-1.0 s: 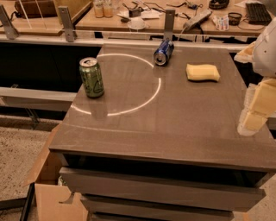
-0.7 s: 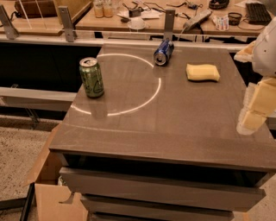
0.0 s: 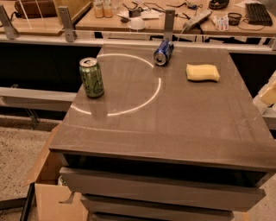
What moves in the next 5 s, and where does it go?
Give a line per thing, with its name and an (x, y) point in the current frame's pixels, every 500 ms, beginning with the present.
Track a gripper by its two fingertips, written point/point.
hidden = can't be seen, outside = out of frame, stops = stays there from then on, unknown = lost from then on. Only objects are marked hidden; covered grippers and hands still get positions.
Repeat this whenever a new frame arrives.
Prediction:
robot gripper: (255, 104)/(273, 74) (260, 95)/(274, 65) (258, 92)/(274, 65) (251, 89)/(273, 64) (243, 82)/(274, 56) (233, 83)/(262, 56) (222, 84)/(249, 57) (212, 85)/(237, 58) (204, 86)/(227, 59) (198, 86)/(211, 65) (197, 84)/(202, 70)

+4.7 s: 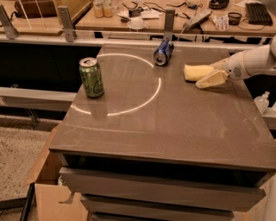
yellow sponge: (200, 73) (197, 74) (194, 76) (190, 77) (187, 79) (179, 77) (172, 76) (157, 80) (145, 83) (136, 86) (128, 88)
robot gripper: (197, 85)/(204, 69) (196, 83)/(200, 71) (194, 84)/(197, 73) (192, 86)/(194, 75) (189, 88)/(192, 76) (181, 87)/(185, 75) (173, 85)/(177, 73) (158, 89)/(162, 76) (145, 92)/(150, 80) (136, 96)/(141, 83) (129, 98)/(134, 85)

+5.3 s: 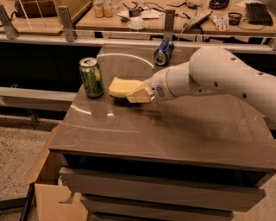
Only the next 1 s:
yellow sponge: (127, 88) (127, 90) (129, 95)
robot gripper: (127, 98)/(132, 85) (127, 100)/(135, 84) (127, 107)/(144, 81)

